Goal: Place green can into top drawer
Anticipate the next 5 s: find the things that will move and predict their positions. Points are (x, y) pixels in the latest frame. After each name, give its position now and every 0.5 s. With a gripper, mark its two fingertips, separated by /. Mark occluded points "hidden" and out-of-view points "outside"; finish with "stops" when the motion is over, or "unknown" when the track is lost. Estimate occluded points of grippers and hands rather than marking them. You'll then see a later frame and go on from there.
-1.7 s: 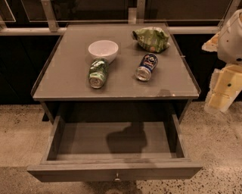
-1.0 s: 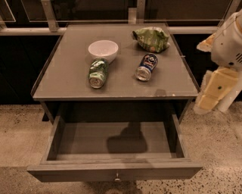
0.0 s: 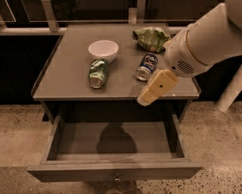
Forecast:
robot gripper with yellow fingers: (141, 102)/(165, 45) (133, 102)/(166, 58) (123, 99)/(160, 65) (115, 104)/(150, 69) (101, 108)/(136, 72) (91, 111)/(125, 74) (90, 108)/(124, 74) (88, 102)/(122, 72) (83, 95)/(115, 67) (81, 90)/(112, 64) (82, 89)/(112, 65)

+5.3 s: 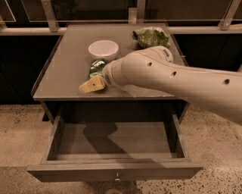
green can: (98, 73) (98, 72) (99, 70) (100, 68) (99, 67) (101, 67) (101, 68) (100, 72) (100, 75) (99, 76) (106, 84)
robot gripper with yellow fingers: (81, 89)/(111, 66) (81, 85)/(108, 63) (83, 80)/(108, 64) (89, 76)/(108, 66) (91, 74)/(107, 67) (93, 75)/(109, 68) (93, 77)/(110, 69) (92, 84)/(108, 73) (94, 87)/(108, 75) (96, 88)/(109, 75) (105, 97)/(118, 81)

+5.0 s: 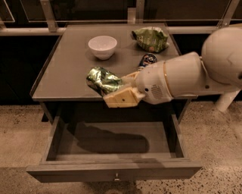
green can: (106, 84) (109, 97) (110, 102) (121, 118) (128, 131) (127, 136) (124, 136) (126, 134) (128, 131) (129, 131) (130, 135)
robot gripper with yellow fingers: (105, 97)/(118, 81) (106, 115)/(120, 96) (106, 121)/(121, 101) (116, 137)/(131, 117) (124, 149)/(138, 131) (124, 153)/(136, 136) (123, 151)/(134, 137) (124, 147)/(136, 135) (126, 143)/(137, 133) (127, 142)/(138, 132) (128, 144)/(139, 136)

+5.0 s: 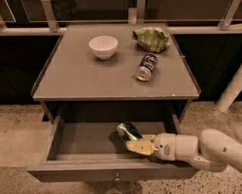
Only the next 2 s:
robot gripper with yellow fingers: (128, 144)/(139, 136) (128, 146)/(139, 139) (128, 146)/(139, 139) (127, 147)/(138, 140) (124, 149)/(135, 141)

